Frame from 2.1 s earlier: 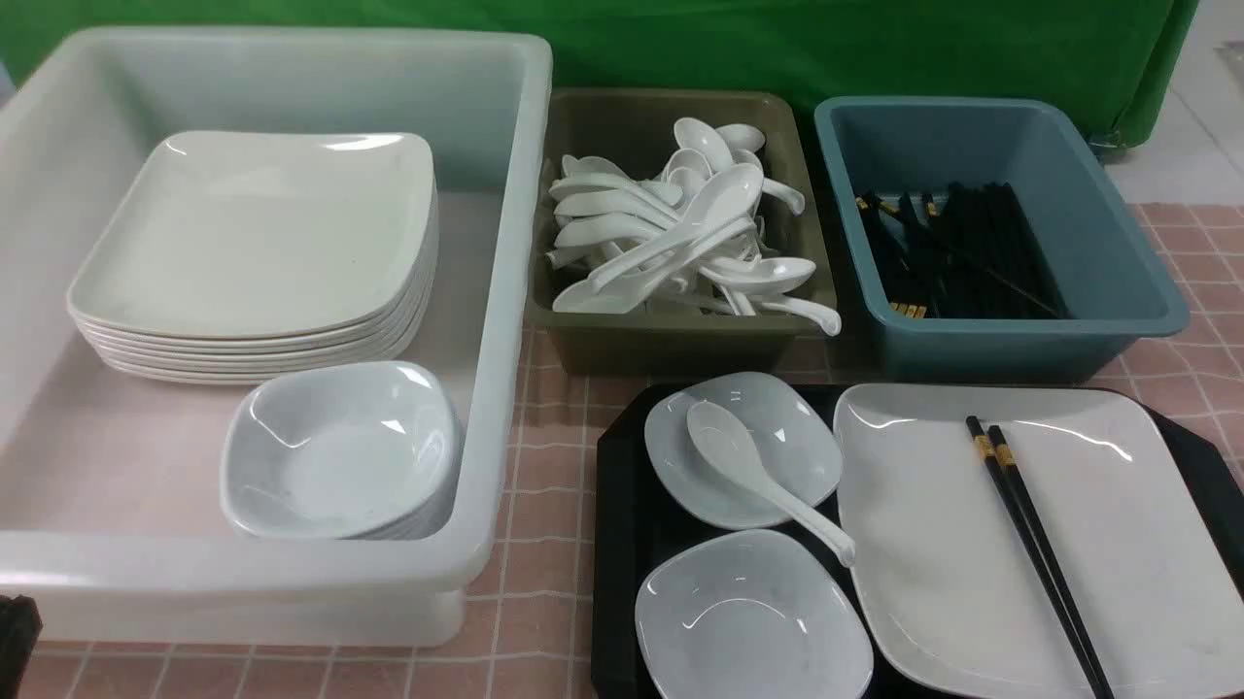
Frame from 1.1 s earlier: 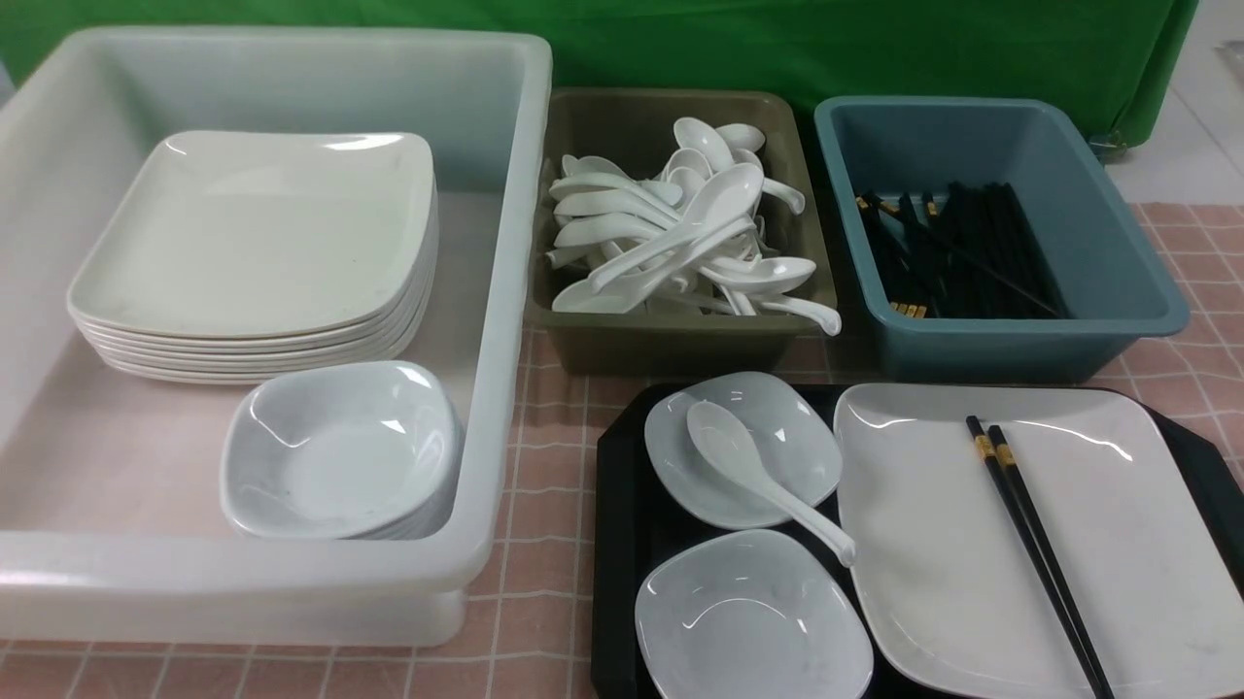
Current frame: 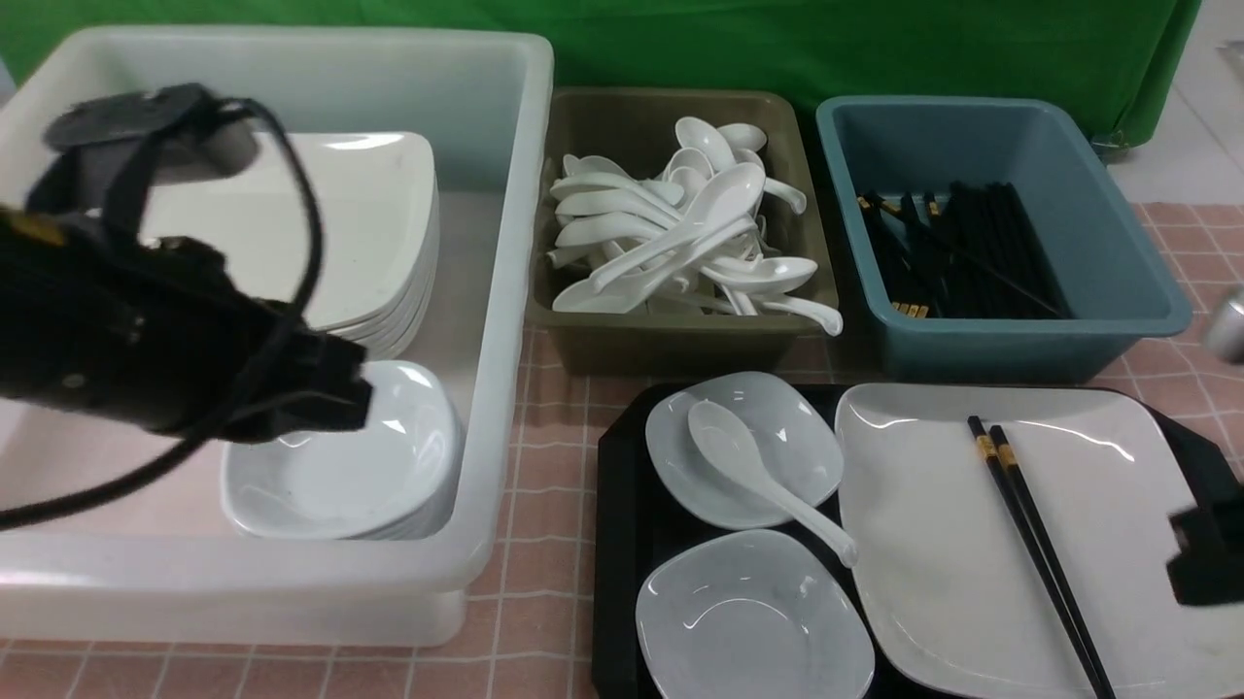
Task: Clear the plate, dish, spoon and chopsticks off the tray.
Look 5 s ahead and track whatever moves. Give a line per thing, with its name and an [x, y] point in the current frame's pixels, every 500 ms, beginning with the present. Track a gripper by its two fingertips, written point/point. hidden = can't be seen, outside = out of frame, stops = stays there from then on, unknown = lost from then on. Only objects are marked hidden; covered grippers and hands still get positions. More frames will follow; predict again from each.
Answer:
black chopsticks with gold bands: [1040, 555] [1043, 557] [1065, 535] [1100, 497] [1043, 190] [973, 208] [940, 249] stops
white soup spoon: [758, 472] [758, 472] [758, 472] [758, 472] [758, 472] [758, 472] [758, 472] [758, 472] [754, 468] [771, 452] [777, 243]
robot's left gripper: [359, 405]/[359, 405] [701, 502]/[701, 502] [728, 490]/[728, 490] [791, 381]/[791, 381] [854, 137]/[856, 137] [822, 262]/[823, 262] [813, 415]/[814, 416] [798, 475]/[805, 502] [806, 455]/[810, 525] [816, 487]/[816, 494] [837, 293]/[841, 299]
robot's right gripper: [1191, 584]/[1197, 584] [1012, 474]/[1092, 473] [1022, 527]/[1044, 526] [1035, 428]/[1059, 425] [1045, 34]/[1071, 33] [975, 182]/[1021, 181] [1105, 272]/[1109, 271] [1136, 480]/[1140, 478] [1149, 462]/[1153, 460] [1148, 446]/[1152, 445] [1118, 385]/[1122, 384]

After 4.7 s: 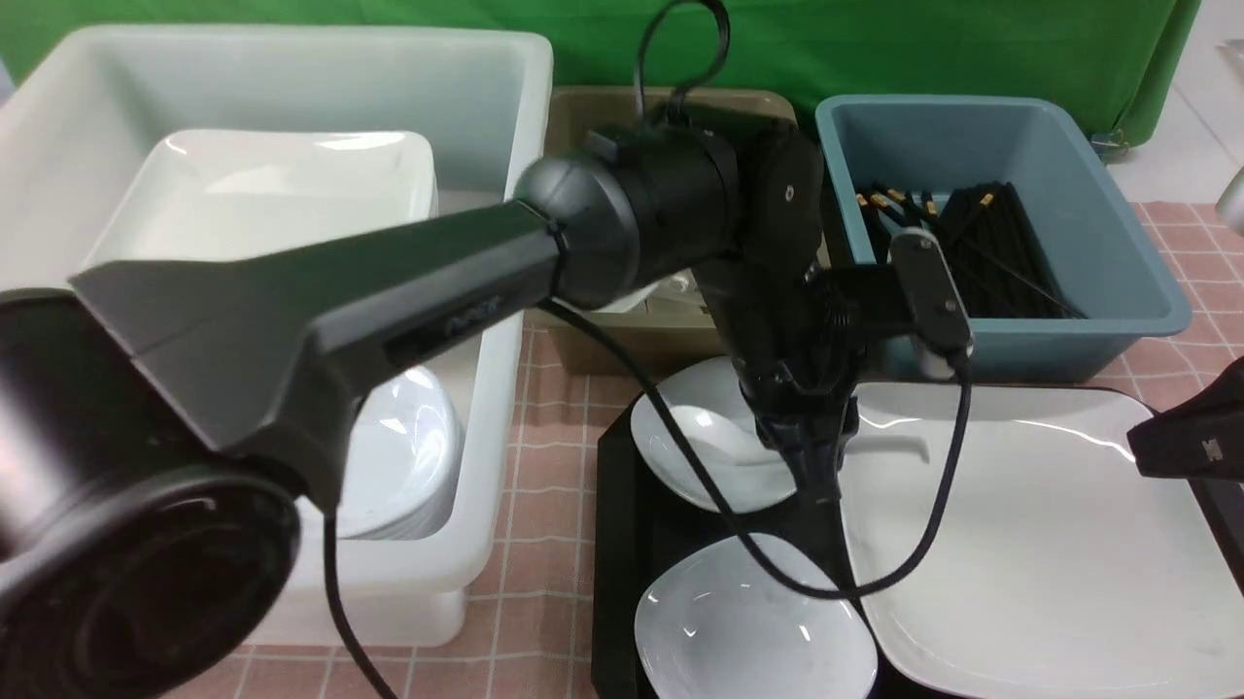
white soup spoon: [777, 441] [777, 111] [710, 193] [679, 234] stops
small white dish: [754, 623] [754, 623] [754, 623] [754, 623] [754, 623] [753, 620] [751, 615] [568, 368] [372, 338] [330, 438] [334, 445]
robot's left gripper: [829, 455]/[831, 461] [794, 139]/[799, 143] [720, 162]/[738, 174] [685, 132]/[728, 155] [705, 517]/[707, 519] [689, 525]/[741, 585] [700, 605]/[713, 619] [600, 291]/[603, 292] [217, 339]/[220, 338] [174, 361]/[236, 346] [682, 358]/[686, 360]
robot's right gripper: [1148, 445]/[1152, 444] [1047, 233]/[1051, 232] [994, 183]/[998, 181] [988, 230]/[992, 228] [991, 397]/[995, 395] [996, 422]/[999, 420] [997, 433]/[1001, 430] [965, 240]/[969, 236] [815, 313]/[819, 309] [883, 324]/[886, 320] [1238, 343]/[1242, 340]

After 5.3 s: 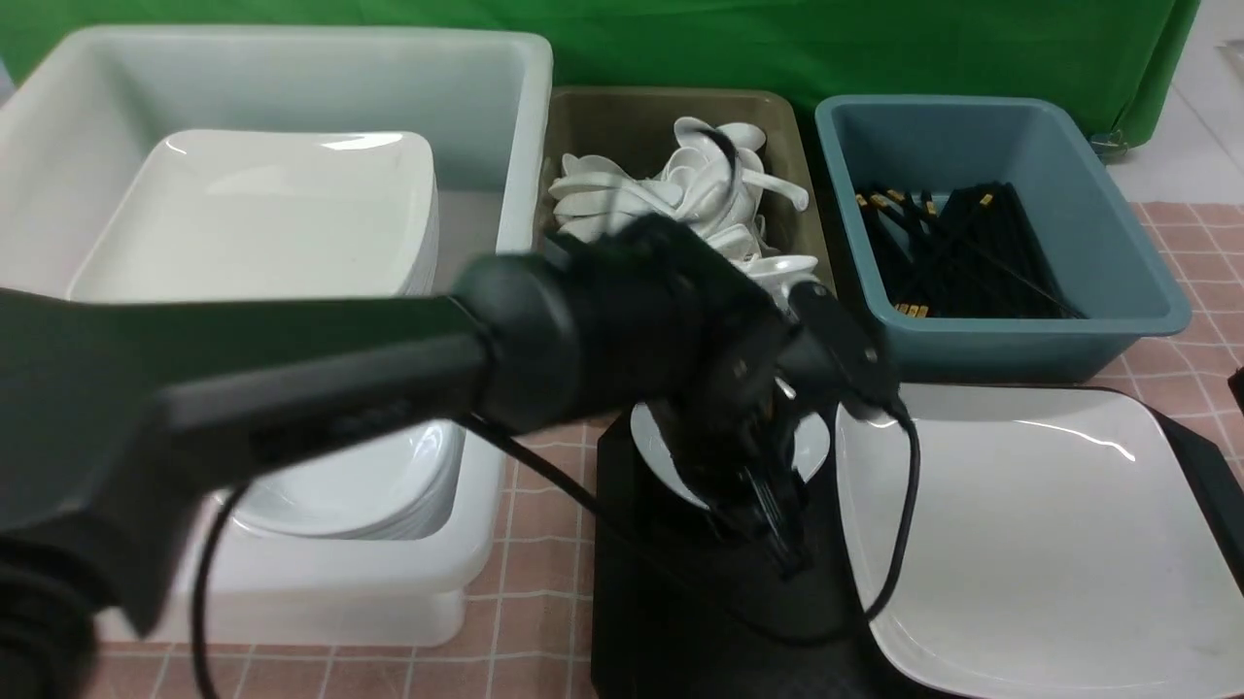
small white dish: [729, 433] [731, 433] [713, 452] [577, 448] [440, 444] [331, 440] stops
large white square plate: [1038, 542] [1038, 542] [1038, 542] [1038, 542] [1038, 542] [1039, 542] [1043, 543] [1045, 544] [1055, 546] [1079, 548] [983, 523]
robot's left gripper: [737, 473]/[764, 517] [738, 478]/[763, 521] [778, 464]/[782, 469] [474, 209]/[478, 212] [378, 372]/[381, 374] [361, 338]/[436, 365] [843, 463]/[849, 464] [847, 628]/[937, 642] [891, 627]/[913, 627] [902, 570]/[907, 570] [822, 473]/[825, 473]
robot's right gripper: outside [1240, 378]/outside [1185, 347]/[1189, 345] [934, 130]/[937, 127] [692, 200]/[696, 198] [893, 134]/[897, 131] outside outside outside outside outside

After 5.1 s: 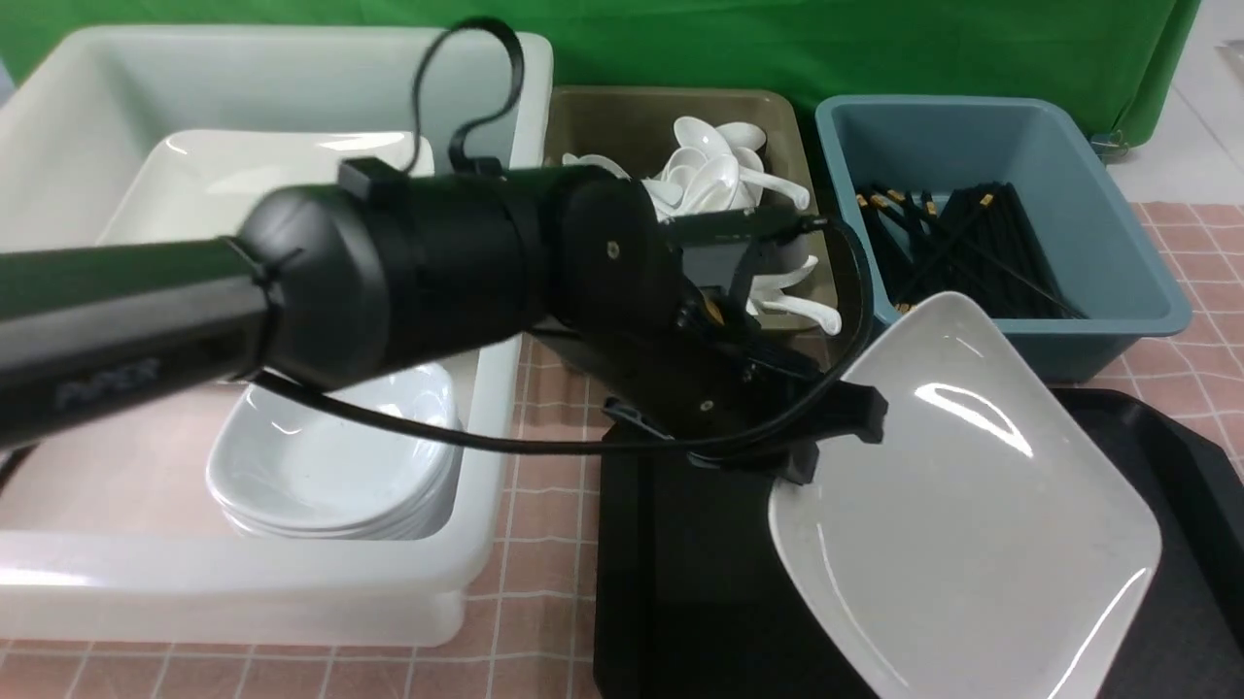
large white square plate: [964, 518] [934, 476] [927, 398] [593, 68] [117, 49] [237, 140] [253, 225] stops
robot's left gripper: [806, 464]/[809, 464] [789, 395]/[794, 396] [782, 246]/[788, 247] outside outside [51, 107]/[54, 104] outside/[59, 149] outside outside [102, 543]/[103, 543] [119, 565]/[121, 566]
robot's right gripper: outside outside [1225, 366]/[1228, 364] [1009, 137]/[1012, 134] [570, 49]/[575, 47] [529, 43]/[534, 41] [537, 68]/[542, 67] outside outside outside outside

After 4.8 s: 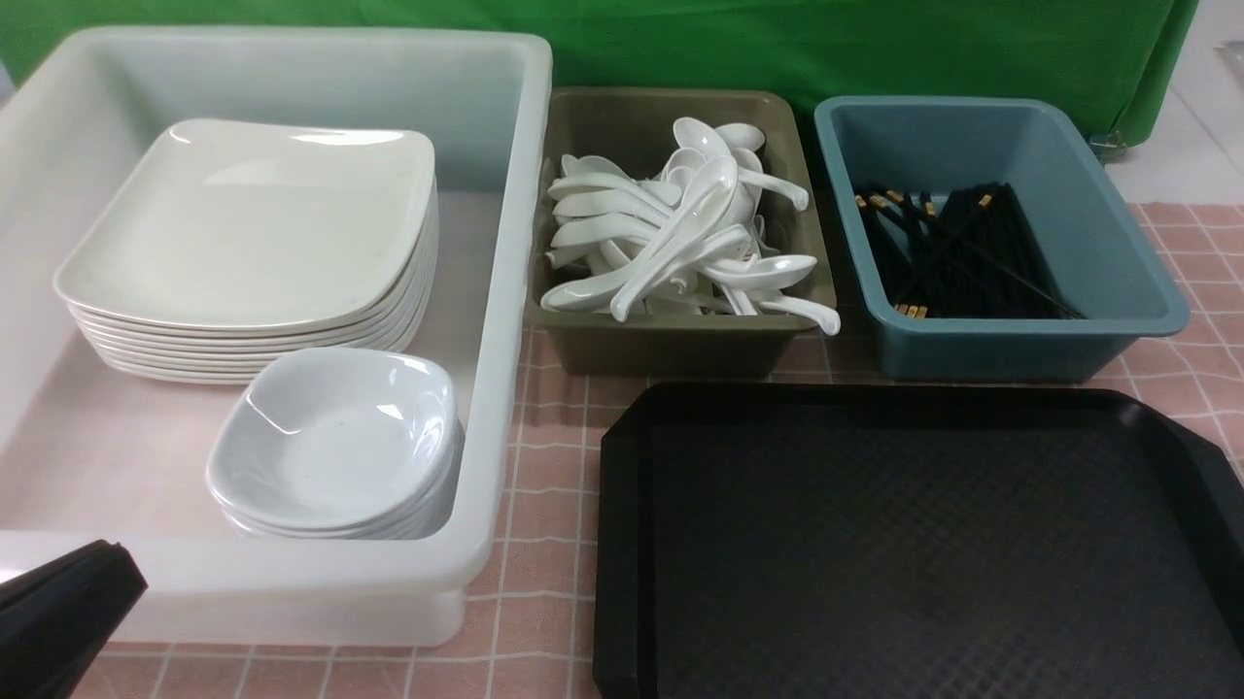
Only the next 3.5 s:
robot's left gripper: [121, 568]/[123, 569] [119, 565]/[121, 566] [15, 556]/[18, 557] [21, 614]/[23, 614] stops

